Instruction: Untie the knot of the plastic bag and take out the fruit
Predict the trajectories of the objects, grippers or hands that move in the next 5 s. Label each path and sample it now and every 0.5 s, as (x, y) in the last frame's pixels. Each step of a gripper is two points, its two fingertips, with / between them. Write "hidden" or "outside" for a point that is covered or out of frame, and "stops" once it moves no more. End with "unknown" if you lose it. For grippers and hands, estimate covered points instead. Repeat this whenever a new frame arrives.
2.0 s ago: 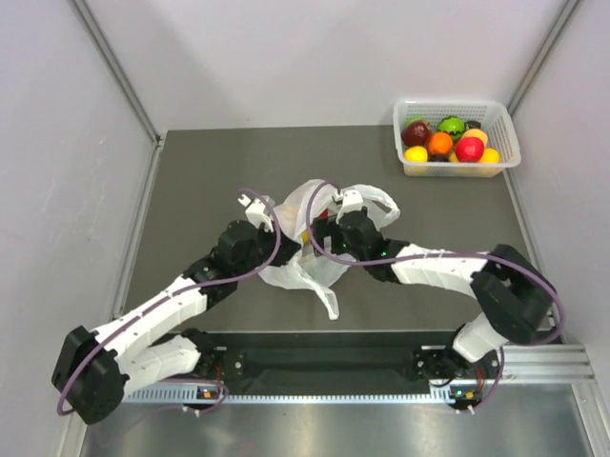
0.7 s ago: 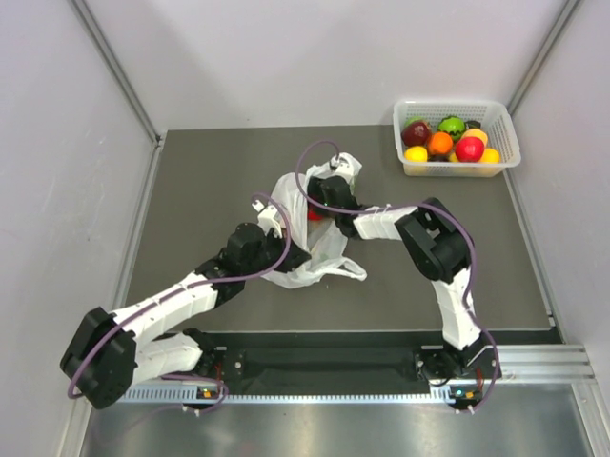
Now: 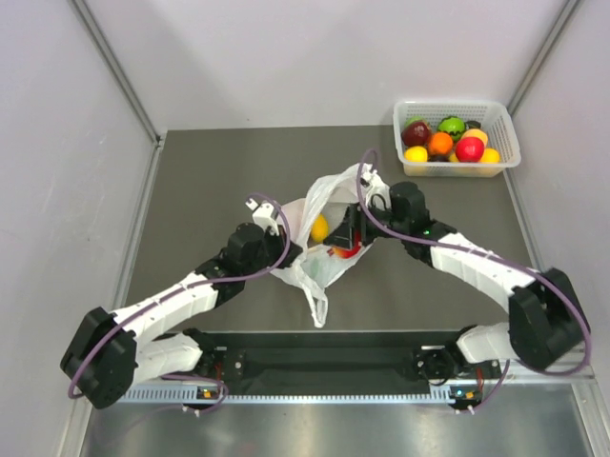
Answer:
white plastic bag: (327, 228) (333, 238) (341, 238) (343, 238) (342, 238) (341, 238) (341, 238) (339, 239) (338, 239) (331, 236) (322, 231)
red apple: (347, 246) (359, 249) (399, 168) (435, 132) (441, 128) (442, 130) hidden (438, 143) stops
robot's right gripper: (325, 240)/(338, 233) (334, 261)/(342, 249) (380, 155)/(402, 147) (427, 117)/(447, 126) (433, 101)/(458, 116) (436, 90)/(460, 106) (428, 121)/(451, 128) (352, 241)/(366, 225) (324, 253)/(346, 240) (309, 224)/(338, 219) (299, 216)/(328, 216)

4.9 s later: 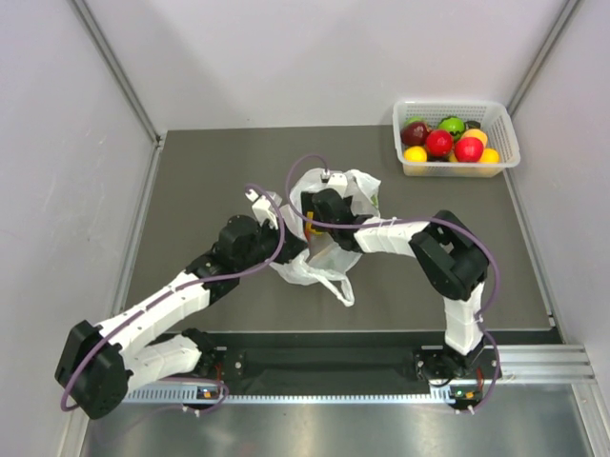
white plastic bag: (322, 230) (322, 231) (324, 231) (328, 234) (334, 235) (339, 234) (340, 234) (339, 236) (333, 241) (330, 241) (327, 241)
yellow mango: (315, 223) hidden (322, 213) (320, 242) (374, 198) (446, 135) (475, 109) (467, 127) hidden (466, 129) (466, 129)
robot's left gripper: (307, 244)/(307, 244) (304, 258)/(304, 258) (299, 258)/(299, 258) (301, 240)/(301, 240) (300, 239)/(300, 239) (303, 243)/(303, 243) (303, 242)/(303, 242) (298, 238)/(298, 238) (257, 223)/(286, 216) (263, 213)/(289, 201) (283, 212)/(294, 206)
robot's right gripper: (300, 216)/(329, 216) (309, 215)/(324, 216) (321, 219)/(336, 218) (330, 257)/(341, 249) (350, 238)/(361, 227) (460, 143)/(476, 148) (468, 117)/(480, 125) (456, 107)/(481, 122) (411, 126)/(444, 129) (366, 220)/(396, 208) (358, 259)/(386, 244)

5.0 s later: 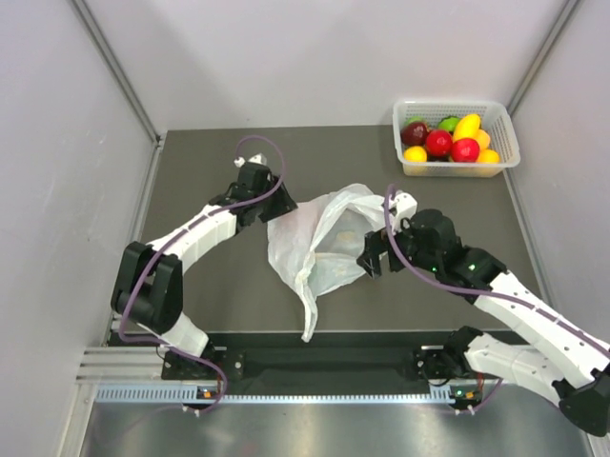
white plastic bag: (327, 241) (329, 242) (338, 243) (338, 247) (336, 247) (334, 246) (331, 250) (332, 248) (336, 246) stops
red apple: hidden hidden (355, 254) (351, 249) (341, 239) (336, 232) (350, 232) (392, 196) (471, 118) (504, 126) (500, 150)
robot's left gripper: (283, 211)/(294, 207) (294, 214)/(294, 214) (298, 209)/(298, 209) (298, 227)/(298, 227) (299, 226)/(299, 226) (298, 233)/(298, 233) (293, 239)/(293, 239) stops
robot's right gripper: (358, 259)/(386, 244) (341, 262)/(368, 248) (339, 256)/(368, 246) (347, 246)/(379, 242) (326, 235)/(356, 231) (329, 236)/(354, 233) (338, 230)/(360, 226) (376, 206)/(396, 198) (485, 105)/(506, 120) (497, 115)/(512, 131) (493, 95)/(515, 117)

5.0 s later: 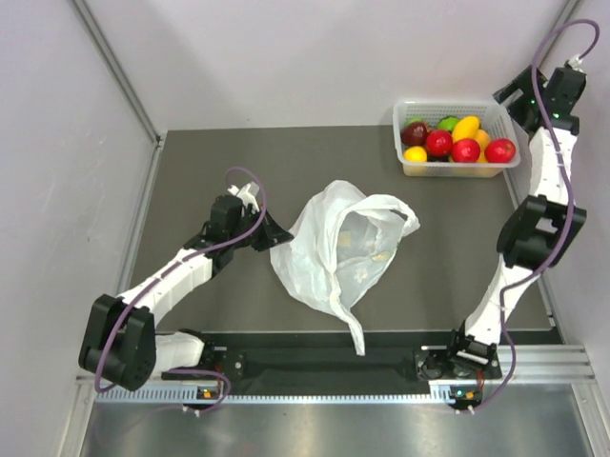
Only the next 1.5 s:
robot's left gripper: (292, 237)/(292, 237) (281, 220)/(303, 215) (270, 208)/(291, 212) (251, 212)/(274, 227)
robot's right gripper: (493, 95)/(515, 117) (440, 151)/(471, 154) (424, 222)/(454, 206) (411, 239)/(431, 220)

